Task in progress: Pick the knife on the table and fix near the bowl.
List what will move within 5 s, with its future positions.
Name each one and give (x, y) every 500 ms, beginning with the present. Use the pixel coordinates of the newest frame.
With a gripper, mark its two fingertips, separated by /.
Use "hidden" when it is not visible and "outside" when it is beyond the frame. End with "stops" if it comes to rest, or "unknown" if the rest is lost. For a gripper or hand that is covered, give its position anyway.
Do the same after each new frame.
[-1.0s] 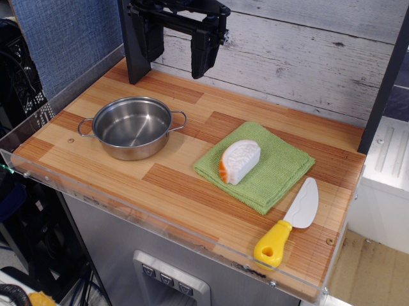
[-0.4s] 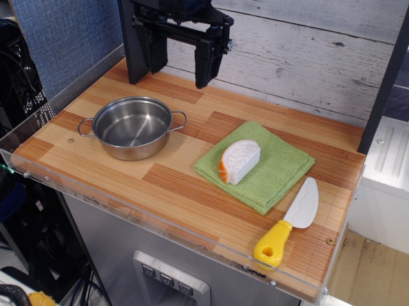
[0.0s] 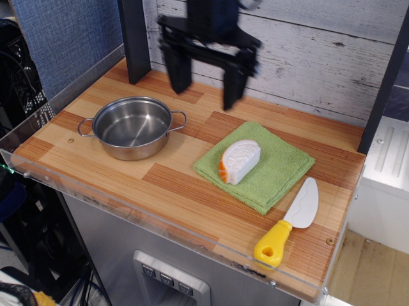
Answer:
yellow-handled toy knife: (287, 224) (287, 224) (287, 224) (288, 224) (293, 226) (294, 188) (284, 122) (199, 98) (133, 92) (81, 74) (64, 89)
black robot gripper: (180, 92)/(228, 109) (226, 156)/(279, 184) (242, 199)/(295, 228) (239, 242)/(287, 273) (255, 256)/(287, 279) (252, 220)/(285, 241) (236, 154)/(270, 172) (159, 124)/(187, 136) (95, 115)/(120, 125) (43, 96)/(66, 105) (27, 108)/(48, 115)

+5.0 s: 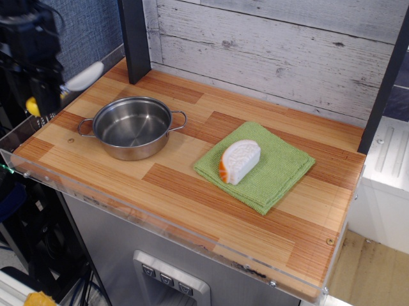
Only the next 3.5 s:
yellow-handled toy knife: (64, 89) (79, 111) (86, 115) stops
black robot gripper: (27, 108)/(48, 115) (43, 127)/(64, 135) (49, 129)/(72, 139) (59, 102)/(93, 116) (82, 56)/(125, 75) (99, 60)/(142, 78) (97, 69)/(141, 87) (97, 69)/(141, 87)

